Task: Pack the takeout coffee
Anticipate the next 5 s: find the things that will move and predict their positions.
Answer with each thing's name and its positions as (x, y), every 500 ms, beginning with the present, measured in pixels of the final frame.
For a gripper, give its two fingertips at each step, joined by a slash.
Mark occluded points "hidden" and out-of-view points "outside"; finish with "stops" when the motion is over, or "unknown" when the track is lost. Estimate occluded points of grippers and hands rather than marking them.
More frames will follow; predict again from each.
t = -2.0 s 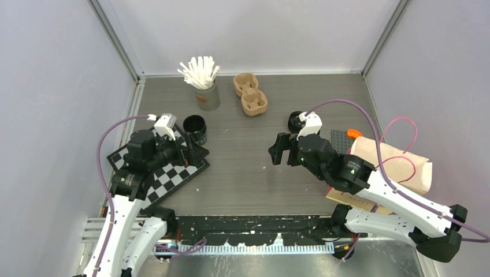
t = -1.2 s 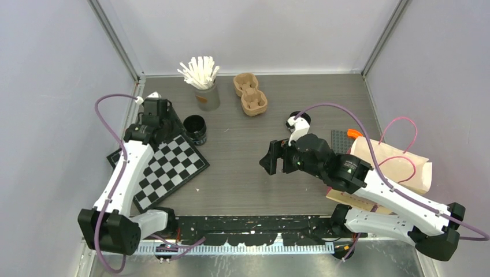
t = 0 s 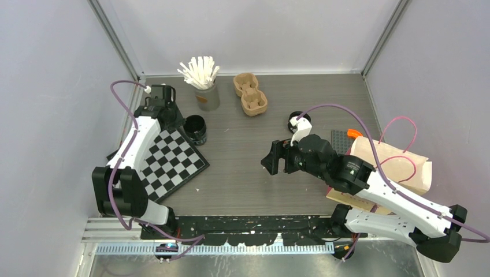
black coffee cup: (195, 129) (195, 129) (196, 128) (197, 128) (195, 125) (193, 120) (193, 121) (207, 134) (236, 161) (250, 173) (248, 171)
robot's left gripper: (179, 125)/(183, 123) (182, 125)/(184, 124) (183, 125)/(183, 125) (184, 124)/(184, 124) (182, 121)/(182, 121) (179, 115)/(180, 115) (180, 116)/(180, 116) (197, 128)/(197, 128) (232, 165)/(232, 165) (241, 166)/(241, 166) (234, 167)/(239, 166)

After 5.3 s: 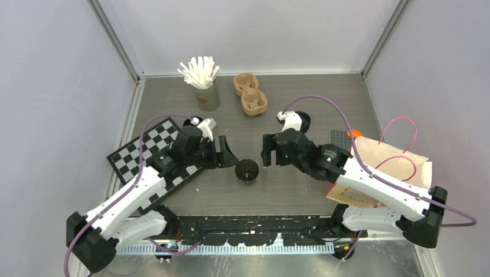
robot's left gripper: (223, 162)/(238, 161) (199, 169)/(218, 174) (196, 171)/(213, 179) stops
robot's right gripper: (263, 154)/(285, 150) (279, 129)/(291, 126) (283, 119)/(288, 117) (288, 117)/(292, 116) (290, 120)/(290, 120) (292, 120)/(292, 120) (291, 122)/(293, 122) (298, 115)/(303, 114) (306, 118)/(314, 118) stops

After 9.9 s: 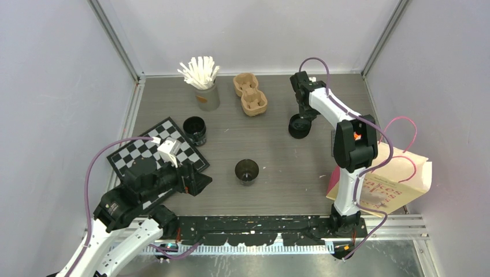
black cup lid: (299, 125) (299, 125) (299, 125) (299, 125) (300, 125) (301, 125) (301, 125) (299, 126) (298, 125) (294, 125) (284, 125)
robot's right gripper: (313, 119)/(313, 119) (314, 114)/(314, 114) (299, 122)/(304, 122) (291, 120)/(298, 120) (289, 122)/(295, 121) (289, 123)/(294, 123) (291, 123)/(291, 123) (289, 121)/(289, 121) (288, 121)/(288, 121) (288, 120)/(288, 120) (279, 121)/(279, 121)

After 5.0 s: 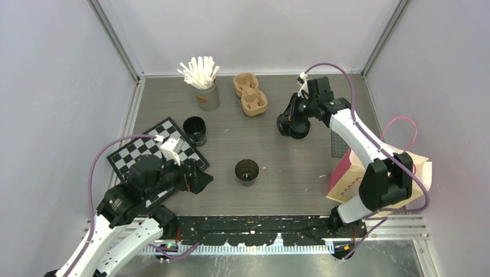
black cup lid: (285, 125) (257, 138) (240, 148) stops
robot's left gripper: (194, 170)/(213, 176) (207, 160)/(222, 176) (221, 141)/(233, 167) (229, 134)/(239, 162) (233, 133)/(243, 161) (234, 132)/(244, 159) (233, 134)/(242, 159) (233, 137)/(242, 161) (234, 139)/(243, 163) (236, 138)/(246, 164) (236, 134)/(247, 159)
robot's right gripper: (280, 121)/(280, 121) (252, 133)/(252, 133) (242, 144)/(242, 144) (242, 142)/(242, 142) (242, 141)/(242, 141) (241, 141)/(241, 141) (242, 139)/(242, 139) (242, 140)/(242, 140) (243, 144)/(243, 144) (243, 141)/(243, 141) (243, 140)/(243, 140)

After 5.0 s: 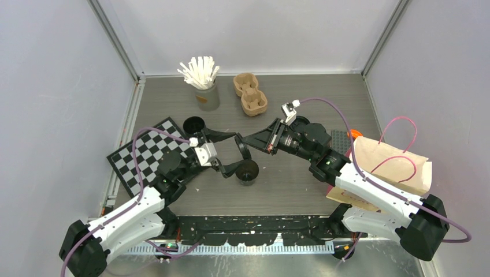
black cup lid: (243, 147) (242, 147) (235, 155) (243, 162) (247, 168) stops
robot's left gripper: (236, 134)/(247, 159) (237, 136)/(247, 158) (231, 146)/(241, 166) (237, 154)/(247, 171) (241, 155)/(252, 170) (238, 160)/(251, 175) (239, 161)/(253, 177) (240, 160)/(255, 177) (236, 147)/(254, 163) (201, 149)/(223, 154) (214, 163)/(230, 163)
robot's right gripper: (243, 140)/(243, 140) (243, 139)/(243, 139) (265, 141)/(271, 143) (280, 148)/(292, 149) (293, 147)/(306, 147) (293, 148)/(306, 148) (293, 148)/(306, 148) (292, 149)/(306, 149) (290, 151)/(302, 150) (267, 158)/(274, 158) (253, 163)/(261, 162)

